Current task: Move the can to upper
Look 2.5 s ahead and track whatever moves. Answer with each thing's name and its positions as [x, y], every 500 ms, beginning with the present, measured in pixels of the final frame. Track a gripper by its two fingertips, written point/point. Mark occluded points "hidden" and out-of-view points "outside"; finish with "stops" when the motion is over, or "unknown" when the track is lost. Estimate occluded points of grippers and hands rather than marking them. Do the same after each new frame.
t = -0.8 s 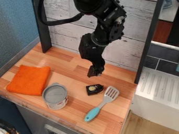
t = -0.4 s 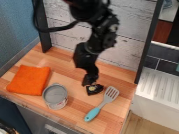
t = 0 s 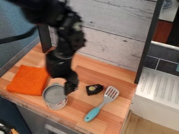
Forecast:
can with gray lid: [55, 97] [56, 95] [57, 93] [60, 87] [64, 77] [74, 66]
orange cloth: [29, 80] [29, 80] [29, 80] [29, 80] [30, 78] [35, 76]
black robot gripper: [67, 95]/[51, 77] [59, 102]/[44, 87] [52, 109]/[37, 96] [54, 104]/[40, 94] [63, 92]/[48, 84] [72, 78]/[58, 71]

